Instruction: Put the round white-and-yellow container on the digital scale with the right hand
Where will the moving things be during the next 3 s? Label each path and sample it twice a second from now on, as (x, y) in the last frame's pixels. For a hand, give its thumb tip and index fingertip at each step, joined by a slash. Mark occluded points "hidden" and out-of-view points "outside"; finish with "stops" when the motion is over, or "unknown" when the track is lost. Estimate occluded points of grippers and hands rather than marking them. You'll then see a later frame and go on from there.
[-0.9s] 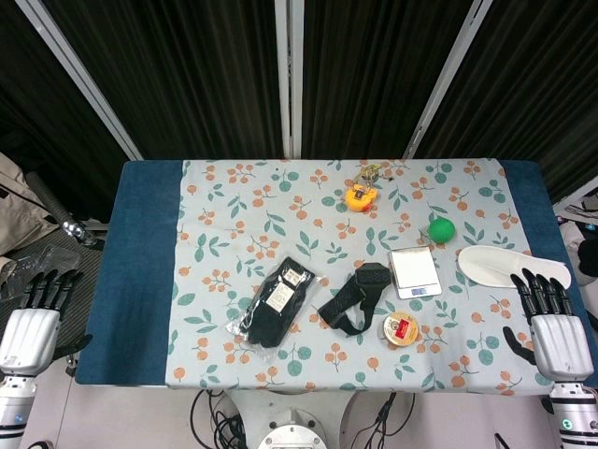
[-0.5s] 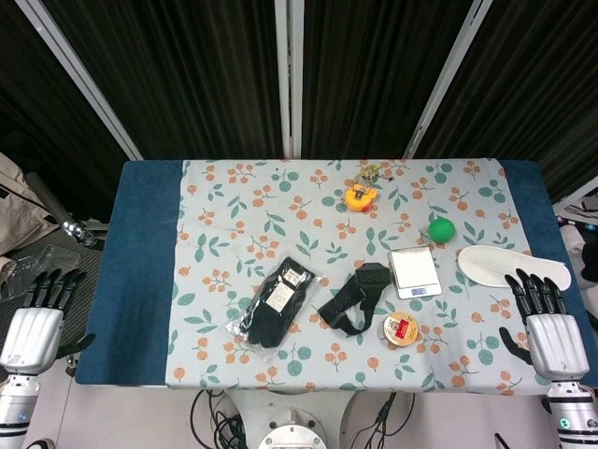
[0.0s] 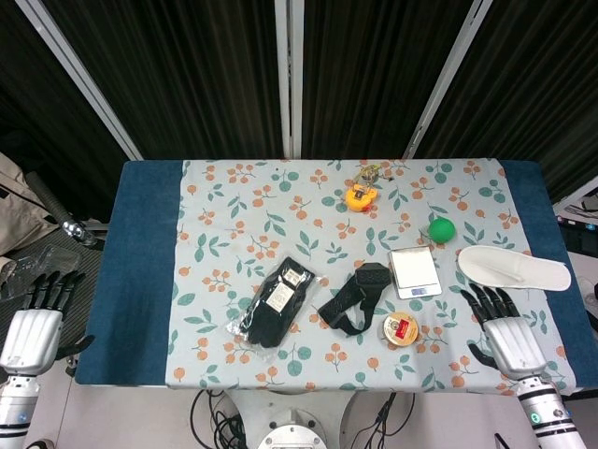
round white-and-yellow container: (400, 329) (400, 329) (399, 329) (406, 322) (430, 277) (423, 264) (415, 266)
right robot hand: (470, 345)/(462, 291) (425, 350)/(404, 301) (402, 349)/(380, 311) (403, 340)/(387, 306) (424, 294)/(414, 261) (418, 280)/(408, 248) (414, 286)/(402, 246)

